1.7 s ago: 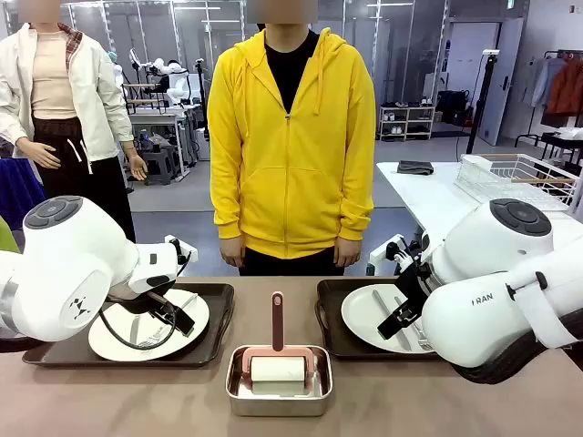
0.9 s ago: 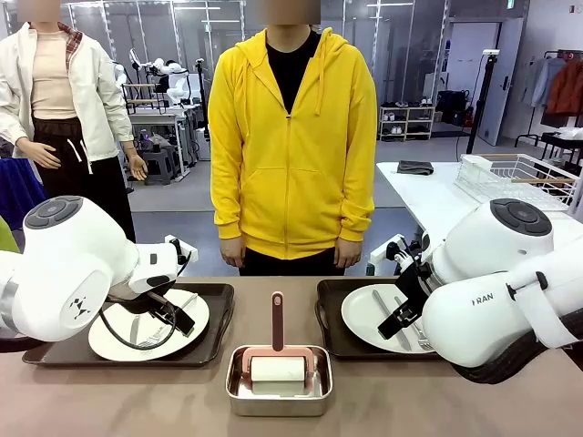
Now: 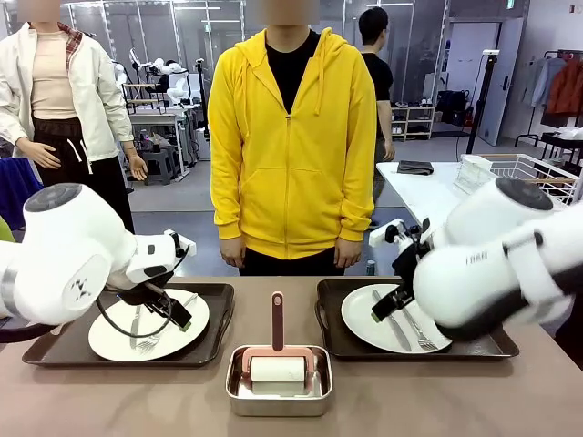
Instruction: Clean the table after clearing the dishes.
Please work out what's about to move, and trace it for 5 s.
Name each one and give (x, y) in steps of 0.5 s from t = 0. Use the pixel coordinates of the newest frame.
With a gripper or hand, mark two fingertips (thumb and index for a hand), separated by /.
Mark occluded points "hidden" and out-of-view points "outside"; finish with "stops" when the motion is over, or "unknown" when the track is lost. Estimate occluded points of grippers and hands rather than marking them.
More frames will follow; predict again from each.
dark brown tray: (413, 319) (413, 319) (413, 319) (413, 319) (413, 319) (413, 319) (410, 318) (424, 276) (438, 229) (441, 198) (439, 193)
white plate: (399, 318) (399, 318) (399, 318) (399, 318) (399, 318) (399, 318) (397, 317) (421, 275) (437, 228) (438, 198) (437, 192)
silver knife: (392, 320) (392, 320) (392, 320) (392, 320) (392, 320) (392, 320) (390, 319) (414, 276) (434, 229) (438, 199) (435, 193)
silver fork: (415, 325) (415, 325) (415, 325) (415, 325) (415, 325) (415, 325) (413, 323) (431, 276) (445, 227) (446, 196) (442, 191)
hand on the left: (242, 258)/(240, 267) (243, 257)/(241, 266) (246, 257)/(244, 266) (251, 257)/(250, 266) (275, 257)/(276, 267) (306, 271)/(298, 287) (315, 300)/(313, 316) (367, 271)/(372, 292) (419, 234)/(424, 249) (449, 208)/(449, 217) (456, 200)/(454, 208)
hand on the right: (336, 259)/(339, 268) (337, 259)/(339, 267) (340, 259)/(342, 268) (346, 261)/(349, 269) (385, 255)/(386, 264) (449, 270)/(460, 283) (455, 281)/(469, 288) (432, 245)/(444, 248) outside outside outside
robot's left gripper: (185, 328)/(157, 308) (166, 288)/(152, 283) (75, 245)/(82, 263) outside outside stops
robot's right gripper: (408, 300)/(379, 318) (412, 267)/(389, 268) (473, 252)/(468, 226) outside/(581, 220) outside stops

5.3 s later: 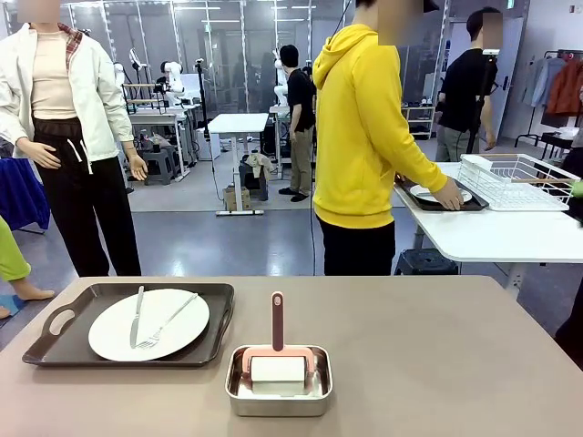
hand on the left: (461, 198)/(458, 208) (450, 197)/(445, 204) (440, 195)/(432, 199) outside outside outside outside outside outside outside outside
robot's right gripper: (577, 224)/(571, 192) (419, 195)/(402, 187) (329, 244)/(315, 259) (295, 271)/(287, 291) (274, 283)/(272, 304) (281, 287)/(281, 305) (286, 283)/(286, 300) (285, 284)/(285, 301) (284, 283)/(284, 301) (281, 293)/(281, 310) (278, 305)/(276, 321)

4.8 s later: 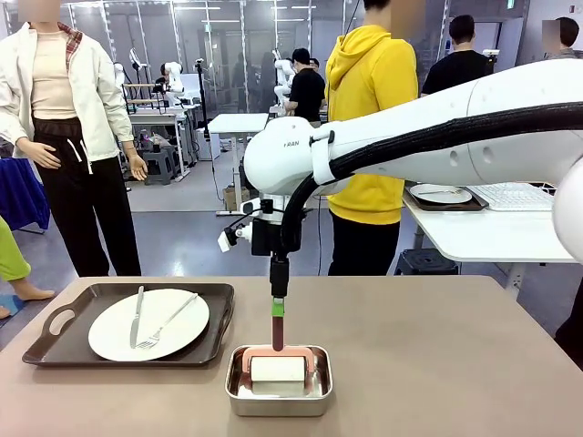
pink lint roller: (278, 351) (278, 351) (278, 351) (278, 351) (289, 342) (317, 330) (348, 328) (362, 328) (365, 327) (367, 329) (371, 337)
silver knife: (438, 193) (438, 193) (438, 193) (438, 193) (438, 193) hidden (435, 136) (433, 137) (429, 138) (438, 133) hidden
silver fork: (445, 191) (445, 191) hidden hidden (445, 191) hidden (436, 136) (434, 137) (431, 138) (440, 133) hidden
dark grey cloth: hidden hidden hidden hidden hidden hidden (440, 147) (439, 144) (438, 140) (439, 134) hidden
hand on the left: outside outside outside outside (436, 192)/(432, 198) outside (433, 137)/(435, 142) (432, 137)/(434, 142) (431, 137)/(431, 143) (437, 132)/(437, 139) outside
robot's right gripper: (279, 299)/(277, 316) (279, 310)/(278, 326) (280, 320)/(279, 331) (279, 326)/(279, 330) (287, 321)/(287, 324) (321, 296)/(318, 299) (378, 312)/(372, 310) (384, 313)/(377, 309) (387, 313)/(380, 309) (393, 316)/(386, 312) (395, 328)/(389, 322)

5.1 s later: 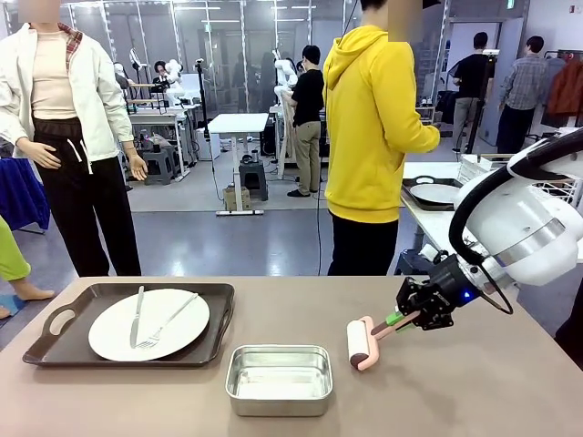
pink lint roller: (372, 339) (400, 341) (443, 341) (482, 341) (502, 338) (514, 318) (516, 313) (515, 313) (511, 310) (507, 307) (431, 274)
white plate: (441, 193) (441, 193) (441, 193) (441, 193) (441, 192) (434, 178) (439, 171) (446, 166) (447, 163) (449, 159) (501, 144)
silver knife: hidden (478, 150) (479, 160) (480, 166) (480, 166) (480, 166) (480, 166) (480, 166) (480, 166) (480, 166) hidden
silver fork: hidden (478, 151) (479, 161) (479, 168) (479, 168) (479, 168) (479, 168) (479, 168) (479, 168) (479, 168) hidden
dark grey cloth: hidden (412, 146) hidden (409, 179) (426, 163) (429, 161) (433, 156) (438, 149) (442, 146) (446, 142) (426, 158)
hand on the left: outside (482, 132)/(480, 143) (462, 161)/(458, 170) (451, 189)/(448, 198) (450, 193)/(447, 203) (443, 176)/(439, 186) (444, 168)/(439, 178) (447, 164)/(442, 173) (452, 158)/(448, 168) (457, 152)/(454, 163) outside
hand on the right: outside outside outside outside (432, 157)/(437, 161) outside outside (430, 145)/(438, 149) (434, 141)/(442, 145) (438, 137)/(446, 141) outside
robot's right gripper: (396, 328)/(390, 323) (422, 331)/(416, 325) (473, 330)/(466, 325) (507, 325)/(499, 321) (524, 323)/(516, 319) (544, 297)/(536, 294) (540, 295)/(532, 292) (542, 295)/(534, 292) (542, 295)/(534, 292) (537, 291)/(529, 288) (451, 250)/(446, 252)

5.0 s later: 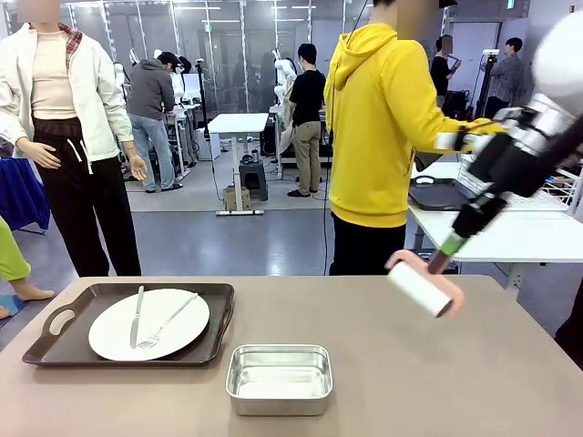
pink lint roller: (431, 274) (320, 287) (308, 298) (297, 310) (288, 323) (286, 338) (288, 346) (289, 349) stops
white plate: (501, 144) (527, 163) (530, 164) (533, 165) stops
dark grey cloth: (426, 158) hidden hidden hidden (417, 173) (416, 174) hidden hidden hidden hidden hidden
hand on the left: outside (535, 137)/(541, 144) (478, 169)/(484, 174) (422, 200)/(428, 205) (378, 224)/(384, 229) (386, 220)/(390, 225) (378, 224)/(383, 228) (371, 228)/(377, 231) (257, 258)/(255, 268) outside outside
hand on the right: outside outside outside outside (409, 172)/(417, 174) outside outside outside (359, 237)/(360, 246) (363, 244)/(363, 252) (373, 264)/(375, 272)
robot's right gripper: (451, 250)/(446, 252) (325, 262)/(323, 268) (289, 292)/(288, 299) (291, 288)/(291, 294) (288, 298)/(287, 305) (285, 315)/(285, 321) (289, 322)/(288, 328) (292, 315)/(291, 337) (289, 307)/(288, 333) stops

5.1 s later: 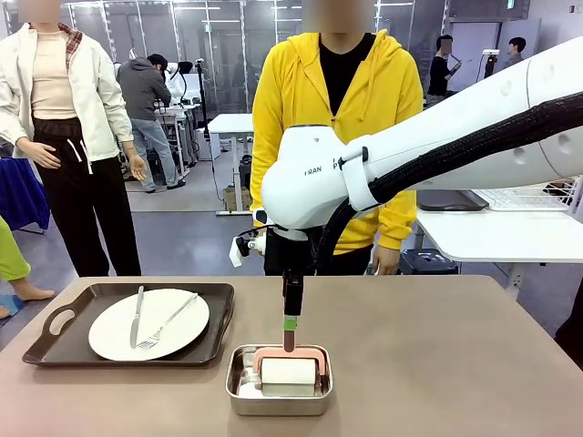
pink lint roller: (289, 351) (289, 351) (289, 365) (289, 369) stops
dark brown tray: (135, 325) (135, 325) (135, 325) (135, 325) (135, 325) (135, 325) (135, 325) (139, 322) (189, 296) (282, 255) (394, 225)
white plate: (148, 325) (148, 325) (148, 325) (148, 325) (148, 325) (148, 325) (148, 325) (152, 322) (198, 296) (287, 251) (394, 219)
silver knife: (137, 317) (137, 317) (137, 317) (137, 317) (137, 317) (137, 317) (137, 317) (140, 314) (185, 290) (272, 251) (380, 222)
silver fork: (166, 323) (166, 323) (166, 323) (166, 323) (166, 323) (166, 323) (166, 323) (169, 320) (212, 295) (297, 253) (400, 218)
hand on the left: outside (246, 265)/(244, 274) (206, 271)/(202, 281) (213, 272)/(210, 282) (220, 272)/(217, 282) (167, 269)/(162, 280) (80, 269)/(66, 276) (80, 290)/(68, 300) (125, 276)/(114, 281) (206, 246)/(200, 256) (343, 234)/(338, 247)
hand on the right: (375, 269)/(378, 278) (358, 269)/(363, 278) (310, 272)/(313, 282) (319, 275)/(323, 284) (329, 278)/(333, 287) (339, 275)/(343, 285) (291, 264)/(293, 278) (234, 285)/(240, 303) (264, 270)/(273, 278) (327, 230)/(337, 237) (383, 201)/(394, 202)
robot's right gripper: (290, 303)/(289, 329) (290, 303)/(289, 329) (298, 268)/(288, 285) (354, 255)/(345, 251) (481, 264)/(481, 244) (563, 275)/(570, 247) (578, 277)/outside stops

